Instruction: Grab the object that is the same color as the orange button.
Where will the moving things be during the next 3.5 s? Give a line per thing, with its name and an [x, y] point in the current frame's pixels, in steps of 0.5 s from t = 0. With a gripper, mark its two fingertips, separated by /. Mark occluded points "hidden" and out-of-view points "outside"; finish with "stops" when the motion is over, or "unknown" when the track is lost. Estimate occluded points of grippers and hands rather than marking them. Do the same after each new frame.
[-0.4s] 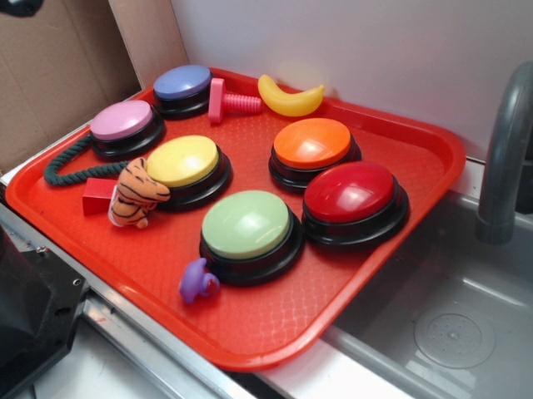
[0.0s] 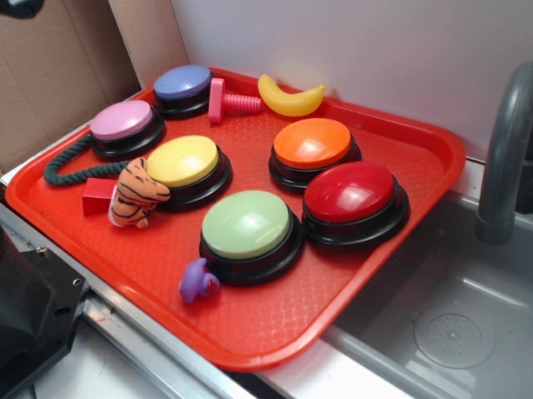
orange striped plush tiger: [137, 194] [137, 194] [137, 194] [137, 194] [130, 198] [125, 200] [107, 181] [65, 132]
robot's right gripper: outside/[31, 21] [26, 71]/[74, 84] [87, 137]/[135, 155] [100, 168]/[149, 187] [115, 184]/[161, 201] [122, 190]/[159, 204] [115, 187]/[146, 198] [72, 128]/[105, 136]

